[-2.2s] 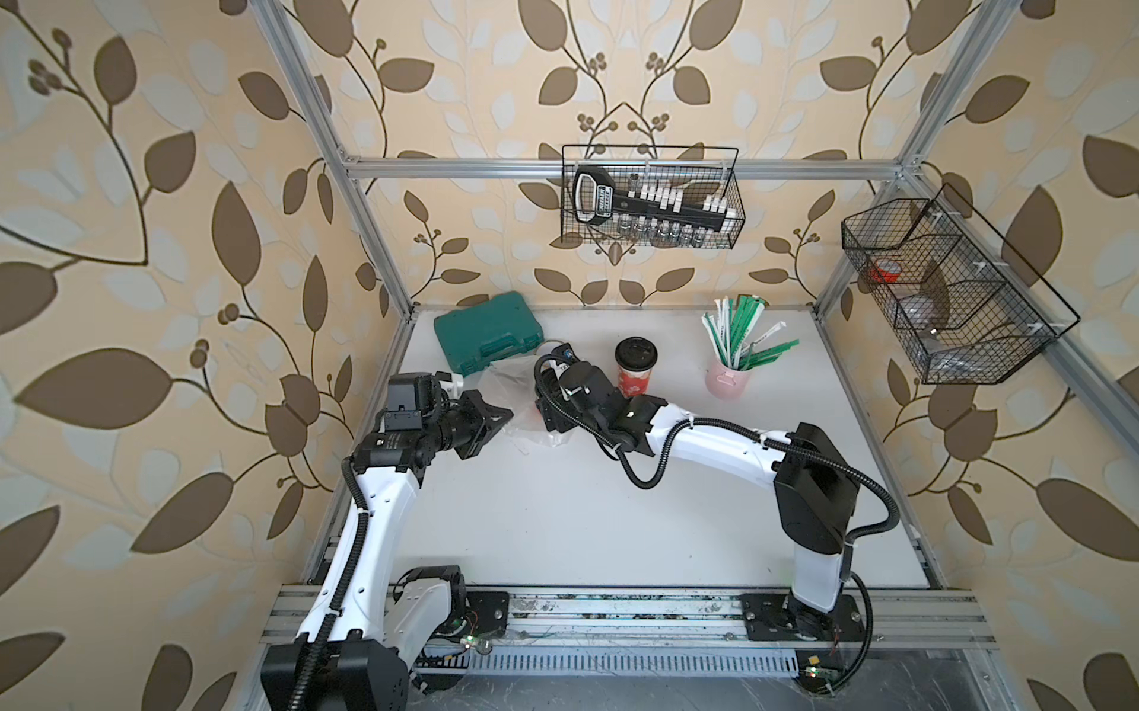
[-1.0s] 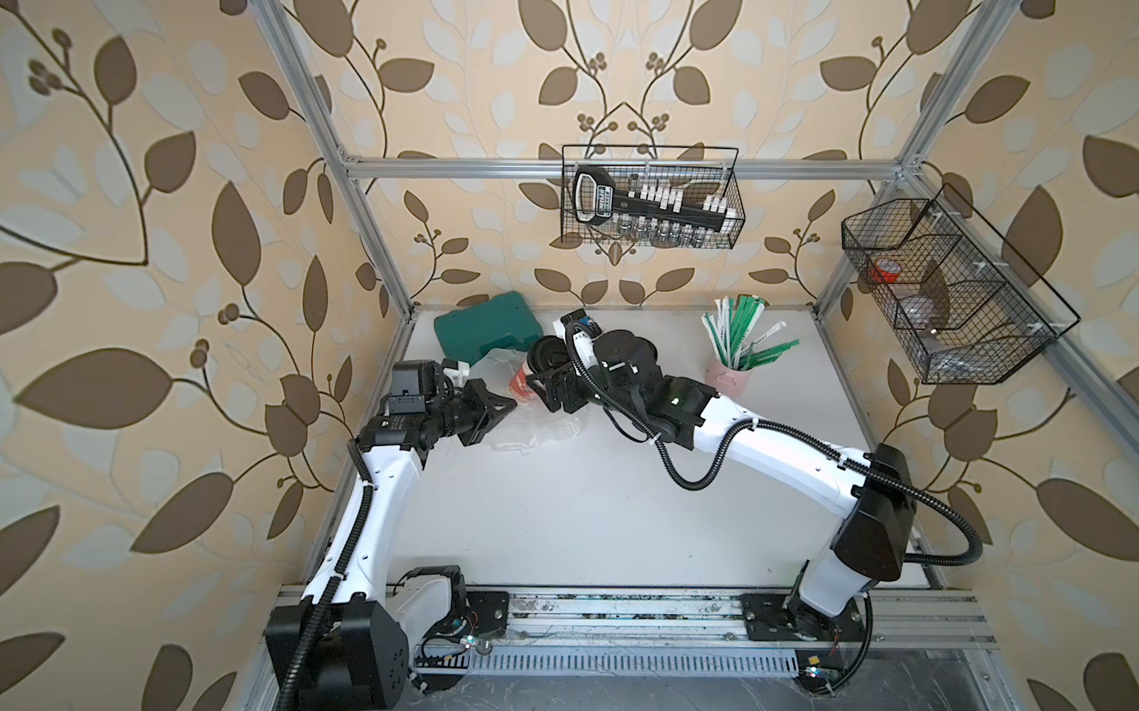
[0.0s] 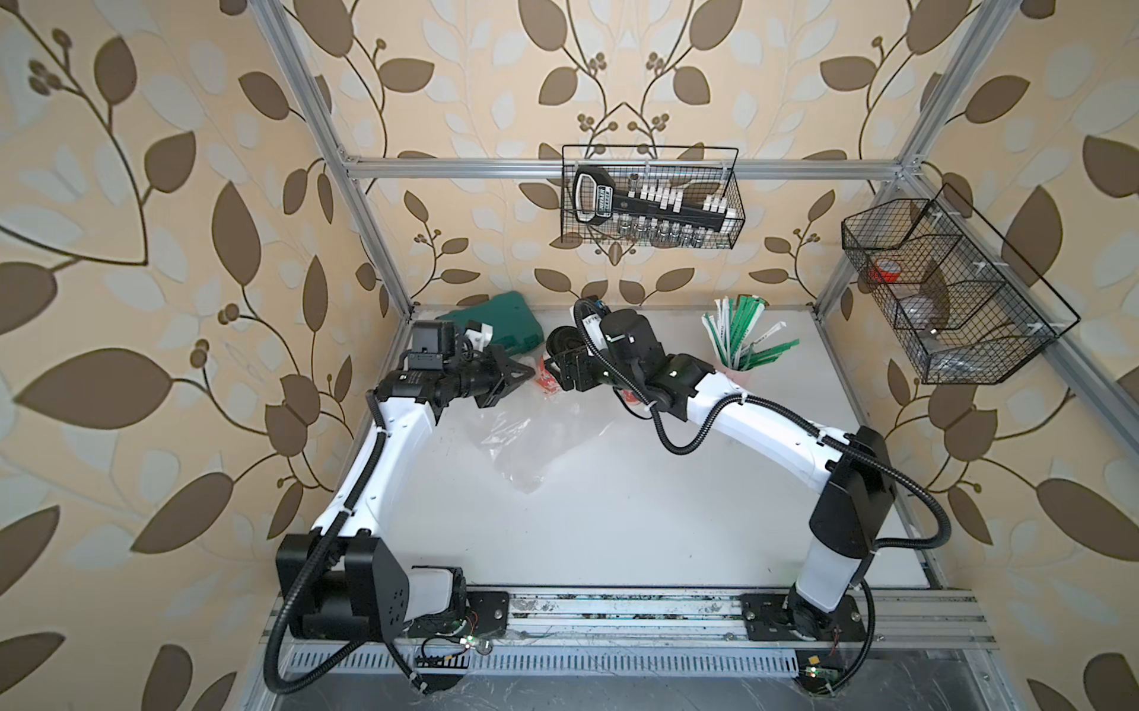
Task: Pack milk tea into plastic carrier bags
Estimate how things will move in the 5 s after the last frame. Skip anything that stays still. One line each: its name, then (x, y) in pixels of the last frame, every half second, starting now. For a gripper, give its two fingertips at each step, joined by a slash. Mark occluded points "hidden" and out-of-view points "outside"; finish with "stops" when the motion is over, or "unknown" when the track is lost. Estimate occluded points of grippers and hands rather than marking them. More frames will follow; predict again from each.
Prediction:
red milk tea cup with black lid: (559, 359) (580, 361) (586, 369) (574, 383) (578, 394) (590, 405) (578, 419) stops
clear plastic carrier bag: (539, 432) (560, 434) (567, 437) (557, 441) (565, 443) (576, 452) (572, 464) stops
left gripper: (536, 368)/(534, 373) (555, 371)/(553, 377) (565, 373)/(563, 379) (563, 372)/(562, 378) (567, 368)/(567, 374) (561, 390)/(561, 395) (542, 419)/(542, 424) (534, 428)/(534, 433) stops
right gripper: (546, 366)/(575, 347) (568, 371)/(593, 349) (577, 378)/(600, 354) (570, 389)/(593, 365) (573, 398)/(596, 374) (581, 408)/(606, 388) (566, 433)/(593, 410) (561, 442)/(589, 419) (562, 437)/(591, 414) (600, 395)/(616, 387) (596, 418)/(602, 412)

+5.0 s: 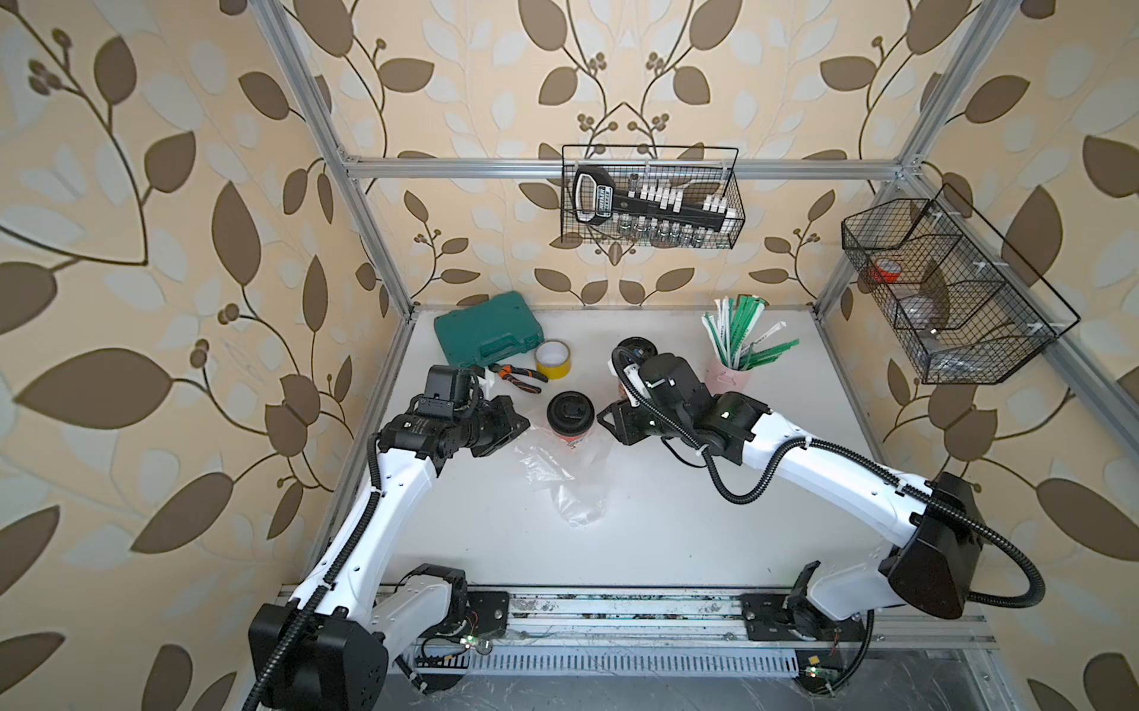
left gripper: (529, 421)/(529, 427) (530, 407)/(529, 412) (530, 390)/(529, 395) (534, 387)/(534, 393) (536, 395)/(536, 401) stops
right gripper: (596, 418)/(602, 412) (598, 412)/(602, 407) (592, 394)/(595, 388) (595, 380)/(600, 374) (604, 388)/(609, 382) (596, 401)/(610, 391) (616, 386)/(633, 368) (627, 371)/(644, 350) (620, 370)/(638, 350) (613, 367)/(640, 352) (610, 364)/(643, 352)

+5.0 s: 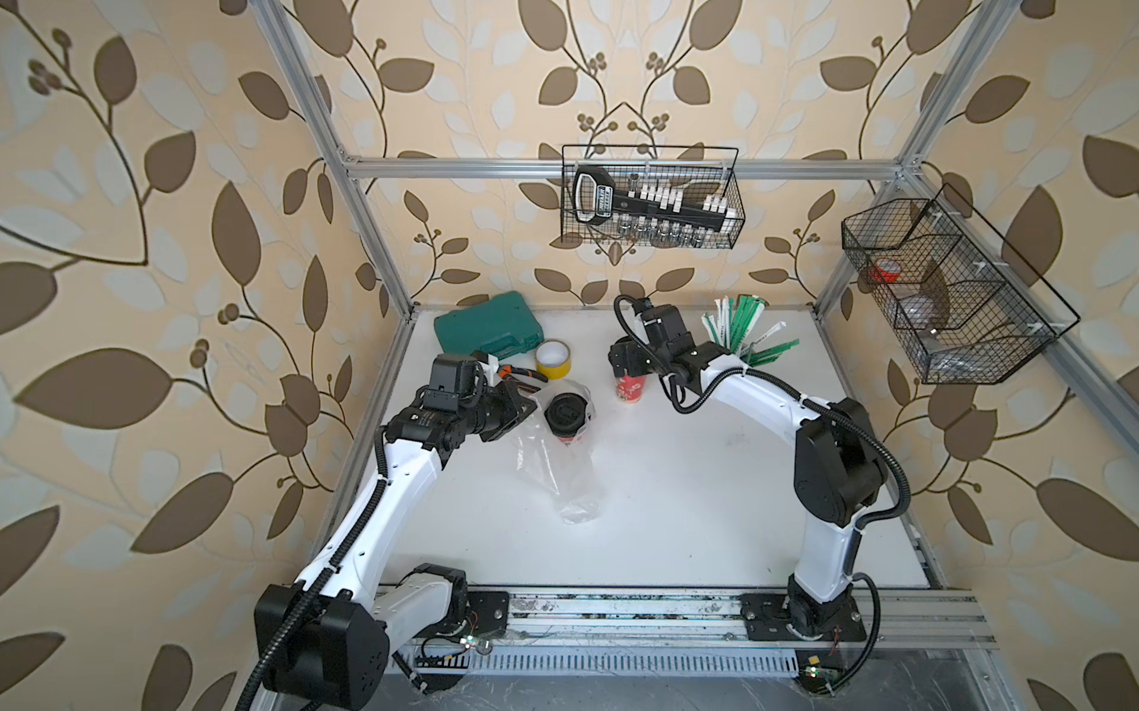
red milk tea cup with black lid: (628, 368) (635, 362) (622, 359) (575, 408) (575, 427) (573, 433) (573, 436) (572, 438) (572, 449) (575, 457) (569, 464)
left gripper: (536, 400)/(536, 407) (536, 400)/(536, 407) (536, 400)/(536, 407) (535, 398)/(538, 406) (522, 384)/(545, 403) (514, 422)/(537, 438) (526, 437)/(536, 447) (533, 447)/(535, 454) (529, 448)/(530, 456) stops
right gripper: (610, 364)/(643, 352) (617, 358)/(649, 346) (606, 366)/(644, 347) (559, 418)/(600, 397) (560, 438)/(599, 415) (557, 444)/(595, 421) (557, 446)/(594, 423) (557, 450)/(593, 427) (556, 460)/(594, 438) (559, 464)/(596, 444) (555, 469)/(591, 450)

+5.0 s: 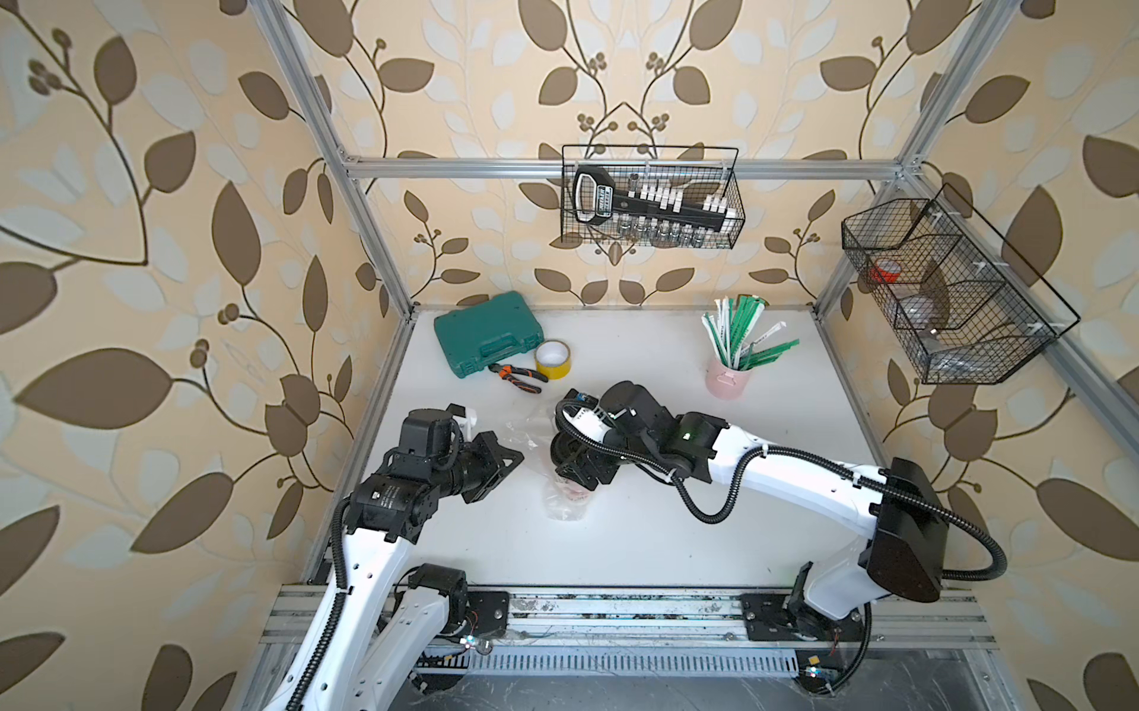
left gripper: (521, 453)/(523, 459) (505, 442)/(527, 463) (522, 466)/(519, 492) (530, 461)/(525, 488) (530, 456)/(531, 478) (529, 463)/(533, 478) (530, 470)/(529, 489) (536, 457)/(531, 478) stops

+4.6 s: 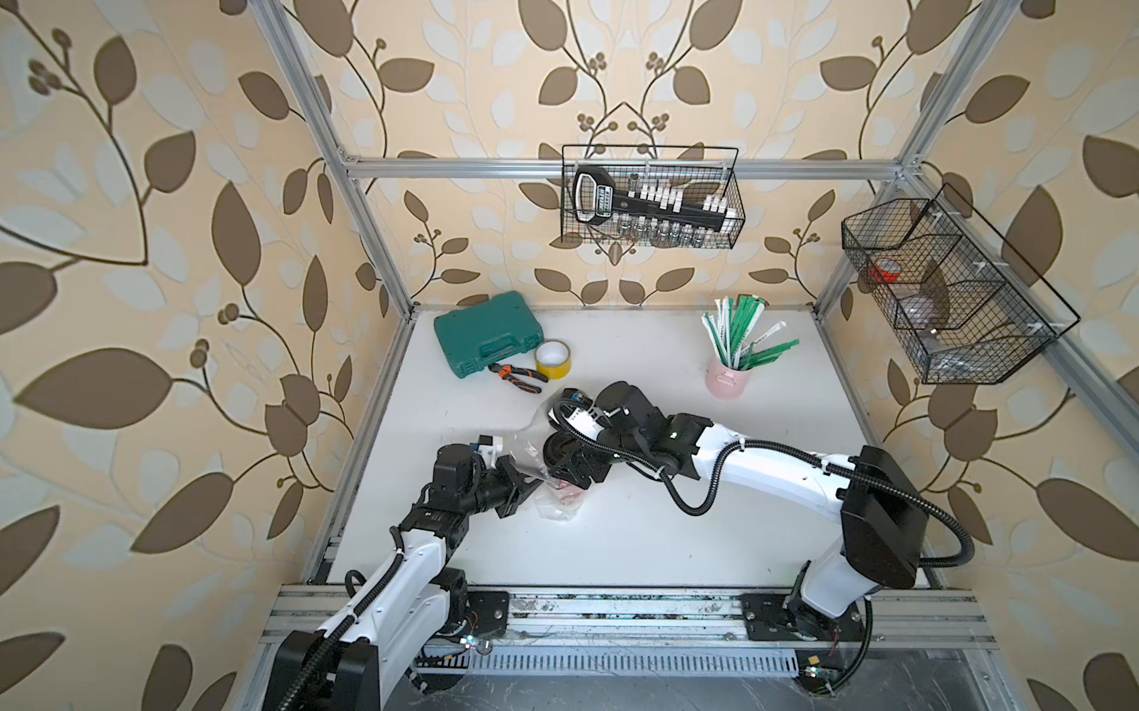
left gripper: (541, 471)/(543, 480) (541, 459)/(536, 473) (542, 442)/(533, 466) (543, 428)/(530, 454) (543, 415)/(529, 440) (542, 412)/(526, 437) (542, 415)/(527, 437) (546, 426)/(543, 433) (542, 423)/(541, 429) (534, 425)/(534, 432) (530, 428)/(530, 434)

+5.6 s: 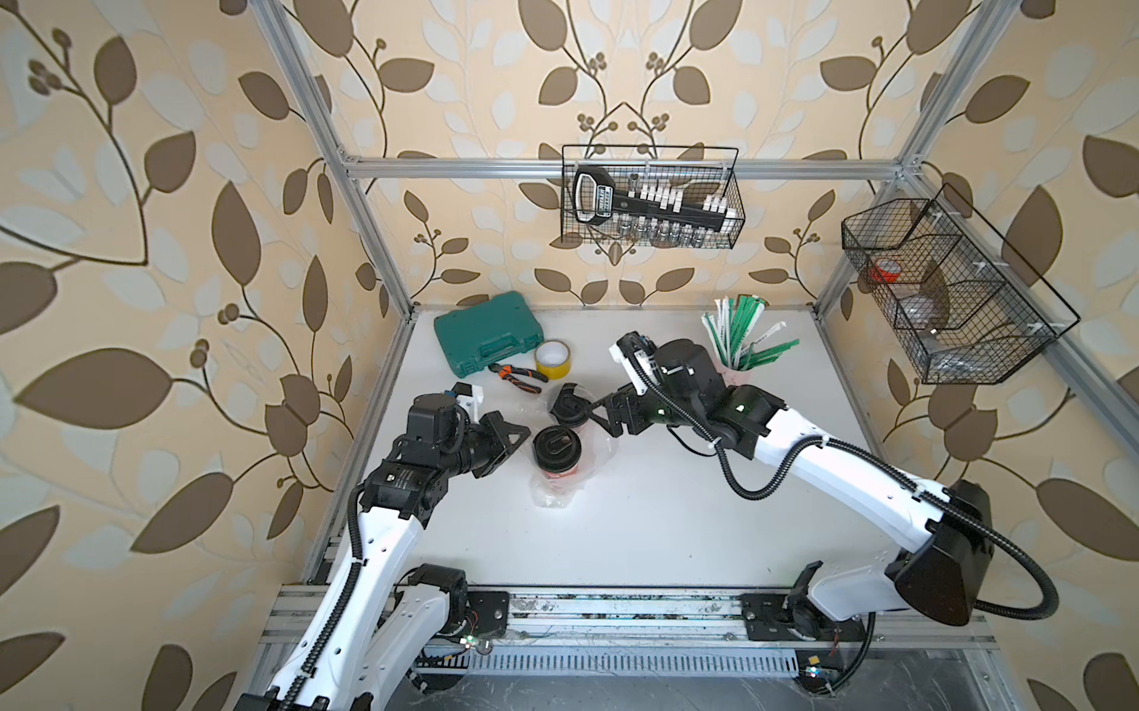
red milk tea cup with black lid: (571, 412) (569, 412) (585, 418) (593, 421) stops
left gripper: (530, 428)/(530, 434) (530, 428)/(530, 434) (535, 421)/(535, 427) (539, 418)/(539, 424) (542, 417)/(540, 426) (545, 414)/(536, 428) (518, 393)/(552, 411) stops
right gripper: (586, 412)/(603, 398) (594, 418)/(600, 412) (606, 417)/(611, 411) (612, 417)/(618, 412) (616, 411)/(624, 405) (630, 380)/(650, 370) (735, 364)/(746, 348) (732, 366)/(741, 351) (741, 357)/(747, 346) (748, 347)/(753, 340) (749, 341)/(755, 334)

